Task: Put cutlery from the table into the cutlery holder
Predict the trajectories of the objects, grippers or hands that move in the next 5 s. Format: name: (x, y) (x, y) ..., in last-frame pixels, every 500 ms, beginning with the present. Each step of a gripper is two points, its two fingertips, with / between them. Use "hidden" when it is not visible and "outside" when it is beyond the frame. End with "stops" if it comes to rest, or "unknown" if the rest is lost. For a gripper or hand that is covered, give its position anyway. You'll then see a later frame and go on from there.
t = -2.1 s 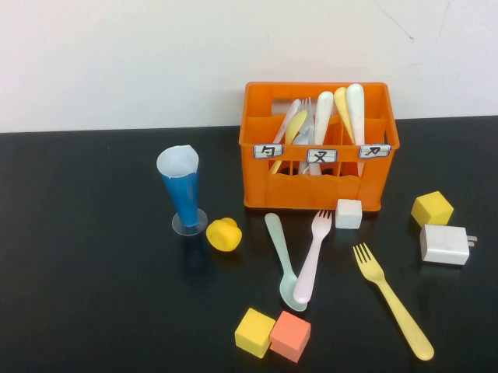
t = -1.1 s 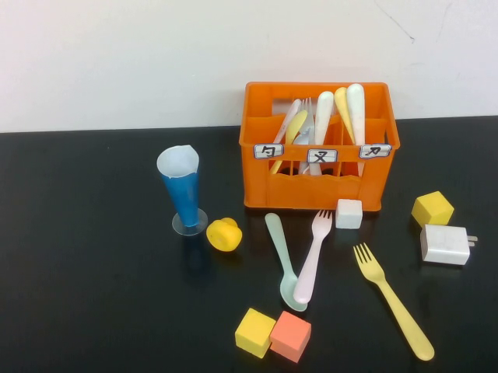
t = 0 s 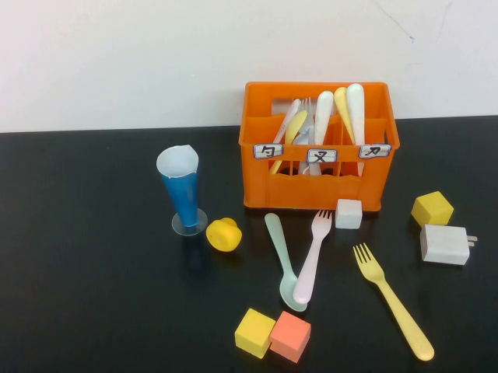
yellow plastic fork: (394, 303) (394, 303) (394, 303) (394, 303) (388, 287) (338, 188) (330, 56) (349, 48) (334, 79) (343, 72) (327, 124)
robot's right gripper: outside (414, 280)/(414, 280) (367, 289)/(391, 269) (368, 303)/(394, 283) (374, 291)/(382, 285) (326, 181)/(336, 177) (330, 50)/(342, 44) (348, 40)/(360, 36) (333, 70)/(343, 66) (338, 69)/(348, 66) (315, 108)/(344, 99)

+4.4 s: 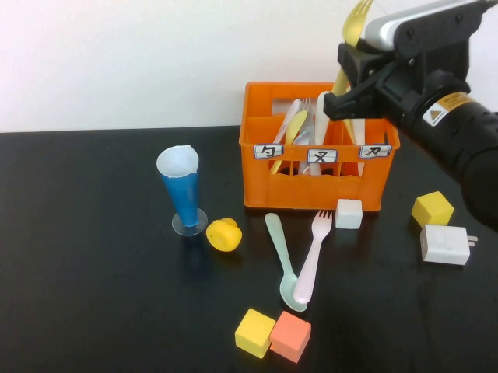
yellow plastic fork: (347, 59) (328, 123) (322, 130) (315, 138) (315, 138) (315, 138) (315, 138) (315, 138) (315, 138) hidden (315, 138)
pink plastic fork: (313, 257) (313, 257) (313, 257) (313, 257) (313, 257) (311, 257) (314, 260) (326, 298) (338, 234) (279, 131) (336, 52)
robot's right gripper: (344, 56)/(355, 53) (319, 103)/(341, 96) (338, 114)/(362, 103) (393, 253)/(411, 241) (335, 257)/(359, 255) (294, 250)/(316, 251) (301, 261)/(323, 260) (319, 298)/(328, 292) (337, 250)/(347, 244) (274, 143)/(284, 133) (323, 40)/(337, 34)

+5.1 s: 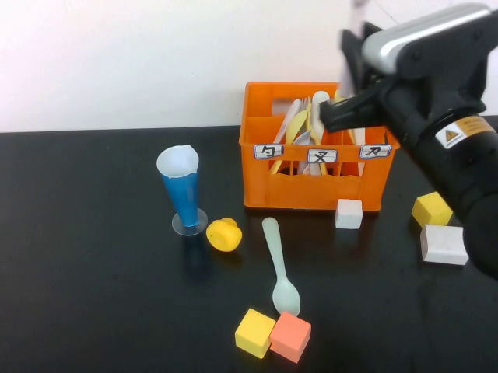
pink plastic fork: (355, 37) (351, 69) (336, 74) (325, 106) (331, 141) (331, 141) hidden hidden hidden (331, 141) hidden
pale green plastic spoon: (279, 269) (279, 269) (279, 269) (279, 269) (279, 269) (279, 269) (279, 269) (279, 269) (283, 268) (270, 235) (238, 115)
robot's right gripper: (348, 41)/(362, 36) (345, 91)/(356, 89) (321, 88)/(331, 86) (314, 100)/(336, 95) (312, 113)/(337, 102) (312, 244)/(332, 230) (275, 272)/(298, 260) (268, 261)/(291, 251) (280, 276)/(294, 269) (273, 257)/(282, 253) (226, 103)/(236, 98)

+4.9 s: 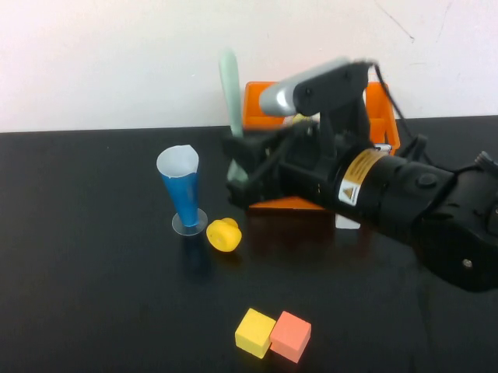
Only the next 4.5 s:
pale green plastic spoon: (235, 124) (250, 80) (262, 63) (265, 76) hidden (273, 132) stops
robot's right gripper: (228, 136)/(238, 132) (268, 63)/(279, 60) (249, 74)/(259, 70) (252, 82)/(273, 74) (276, 78)/(280, 77) (416, 201)/(416, 201) outside outside outside outside

